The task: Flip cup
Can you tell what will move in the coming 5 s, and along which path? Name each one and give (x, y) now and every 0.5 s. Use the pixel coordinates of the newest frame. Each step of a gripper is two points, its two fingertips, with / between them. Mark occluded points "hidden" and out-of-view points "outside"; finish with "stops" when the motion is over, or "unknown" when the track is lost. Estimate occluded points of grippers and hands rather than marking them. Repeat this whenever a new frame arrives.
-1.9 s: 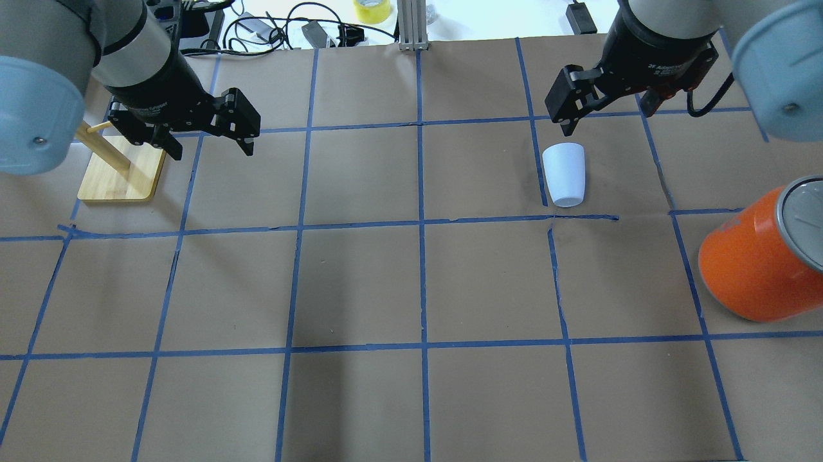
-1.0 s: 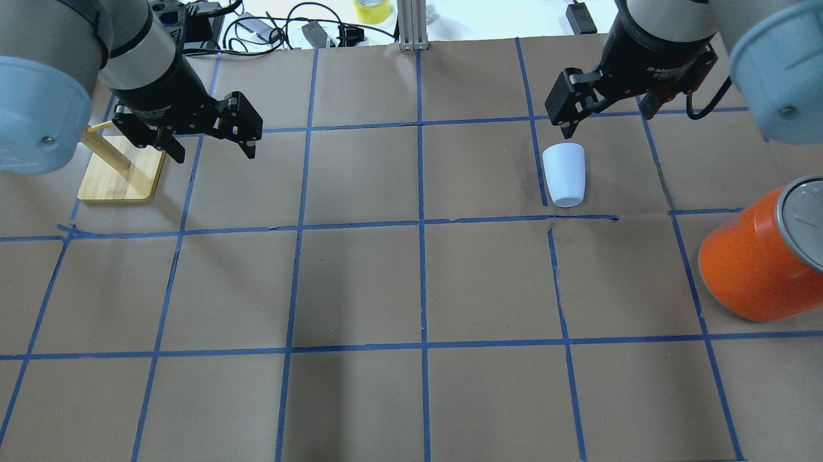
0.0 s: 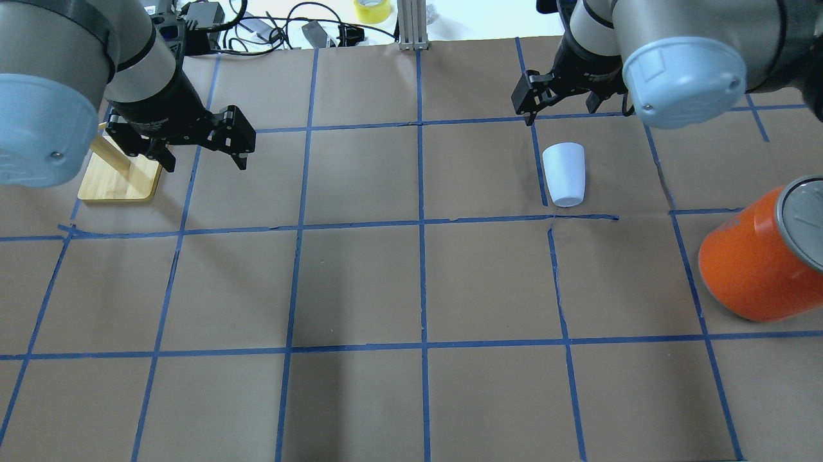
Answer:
pale blue cup: (564, 175) (564, 175) (564, 175) (564, 175) (564, 175) (564, 175) (564, 175) (564, 175) (564, 175) (564, 175) (536, 177)
robot's left gripper: (176, 167)/(241, 164) (176, 167)/(241, 164) (174, 167)/(240, 164) (175, 165)/(240, 162) (166, 162)/(233, 159) (162, 164)/(229, 161) (158, 161)/(226, 158) (159, 158)/(227, 156) (165, 156)/(232, 153) (166, 156)/(231, 149) (170, 162)/(235, 155)
robot's right gripper: (531, 120)/(588, 109) (550, 127)/(601, 121) (548, 133)/(596, 129) (547, 138)/(594, 133) (546, 140)/(593, 135) (546, 146)/(592, 141) (550, 161)/(594, 159) (547, 162)/(591, 163) (545, 164)/(587, 166) (553, 168)/(573, 168) (541, 157)/(555, 156)

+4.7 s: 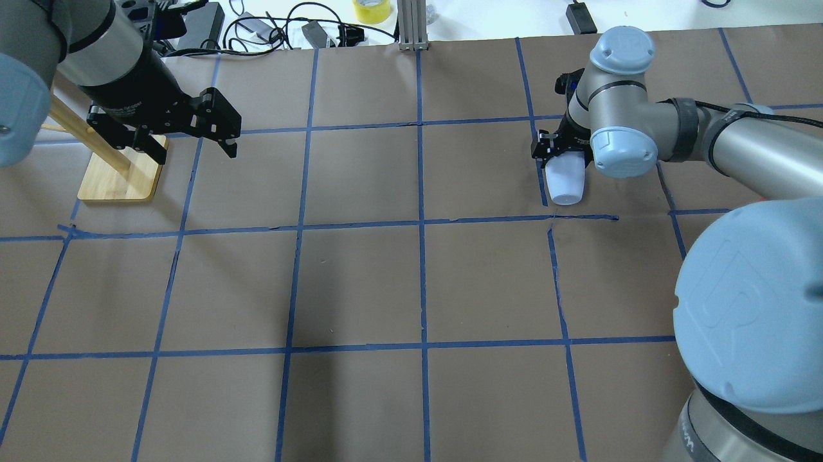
pale blue cup: (564, 175) (516, 179) (468, 184) (435, 192) (408, 201) (399, 207) (397, 212) stops
robot's left gripper: (167, 159)/(232, 152) (173, 163)/(238, 156) (170, 162)/(235, 154) (164, 160)/(230, 153) (164, 160)/(230, 152) (165, 160)/(231, 153) (166, 164)/(232, 158) (161, 166)/(228, 160) (158, 168)/(224, 162) (165, 172)/(228, 164) (233, 171)/(284, 157)
robot's right gripper: (554, 166)/(569, 166) (513, 156)/(527, 153) (450, 173)/(462, 165) (413, 189)/(421, 177) (394, 203)/(397, 189) (381, 211)/(382, 196) (382, 215)/(381, 201) (383, 227)/(382, 194) (379, 217)/(379, 173) (396, 185)/(405, 140) (437, 137)/(467, 97)

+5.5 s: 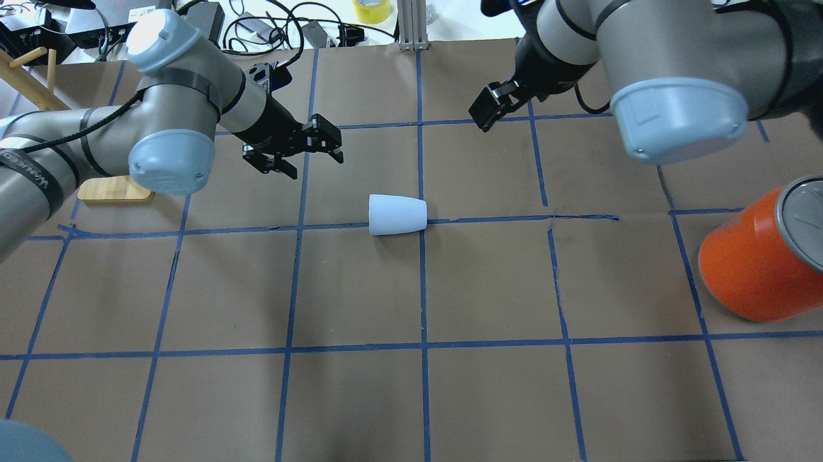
pale blue cup: (397, 214) (397, 214) (397, 214) (393, 211) (375, 196) (357, 182) (311, 164) (266, 146) (243, 142) (245, 150) (246, 154)
robot's left gripper: (305, 174)/(346, 159) (351, 188)/(389, 172) (370, 205)/(407, 189) (379, 213)/(407, 201) (394, 196)/(403, 191) (373, 167)/(375, 165) (300, 117)/(303, 117) (261, 118)/(264, 118) (256, 131)/(259, 132) (259, 141)/(262, 141) (257, 144)/(265, 145)
robot's right gripper: (495, 127)/(549, 103) (557, 164)/(626, 142) (571, 157)/(645, 145) (588, 159)/(664, 152) (598, 160)/(675, 152) (597, 138)/(673, 127) (595, 142)/(670, 131) (600, 153)/(674, 142) (596, 137)/(669, 127) (592, 142)/(664, 131) (588, 158)/(657, 147)

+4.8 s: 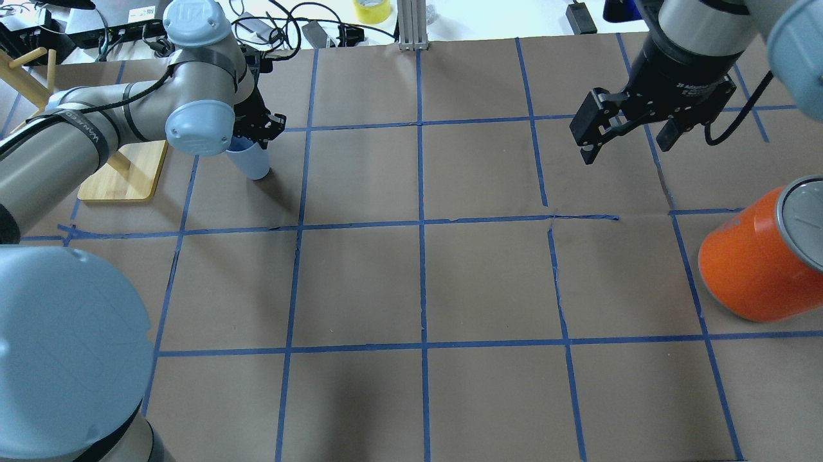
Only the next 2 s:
robot's left gripper: (259, 144)/(263, 144) (240, 140)/(274, 141) (198, 114)/(253, 114) (158, 115)/(224, 116) (160, 128)/(228, 126)
robot's right gripper: (588, 159)/(657, 148) (591, 150)/(656, 139) (610, 144)/(658, 135) (611, 134)/(683, 119) (602, 129)/(674, 117)

